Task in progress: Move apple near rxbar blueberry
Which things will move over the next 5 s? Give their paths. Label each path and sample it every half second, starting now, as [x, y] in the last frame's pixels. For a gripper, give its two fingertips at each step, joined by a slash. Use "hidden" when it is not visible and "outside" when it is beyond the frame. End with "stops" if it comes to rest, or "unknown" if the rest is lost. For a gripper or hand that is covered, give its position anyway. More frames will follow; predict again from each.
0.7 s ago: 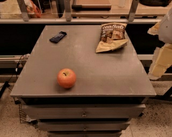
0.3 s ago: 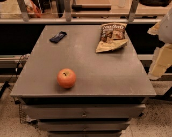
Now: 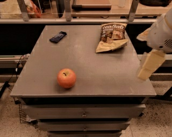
red apple: [66, 78] [66, 78] [66, 78] [66, 78] [66, 78] [69, 74] [71, 69] [77, 57] [76, 59] [70, 52] [63, 40]
robot gripper with yellow fingers: [140, 78]/[137, 38] [112, 90]/[113, 52] [90, 94]/[94, 57] [74, 96]/[79, 58] [63, 98]/[69, 61] [66, 87]/[71, 60] [69, 77]/[72, 60] [74, 65]/[77, 48] [74, 66]/[76, 49] [68, 59]/[70, 43] [61, 46]/[64, 33]

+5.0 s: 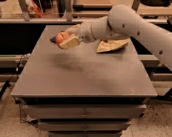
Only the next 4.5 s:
red apple: [63, 40] [60, 38] [57, 36] [58, 36] [60, 36] [62, 36] [64, 36] stops
robot gripper with yellow fingers: [61, 46]/[64, 33] [57, 43]/[61, 32] [53, 41]/[58, 31] [55, 41]/[60, 31] [56, 40]/[61, 31] [58, 40]/[63, 31] [60, 39]/[65, 30] [61, 42]/[71, 28] [63, 45]/[76, 26] [64, 46]/[80, 25]

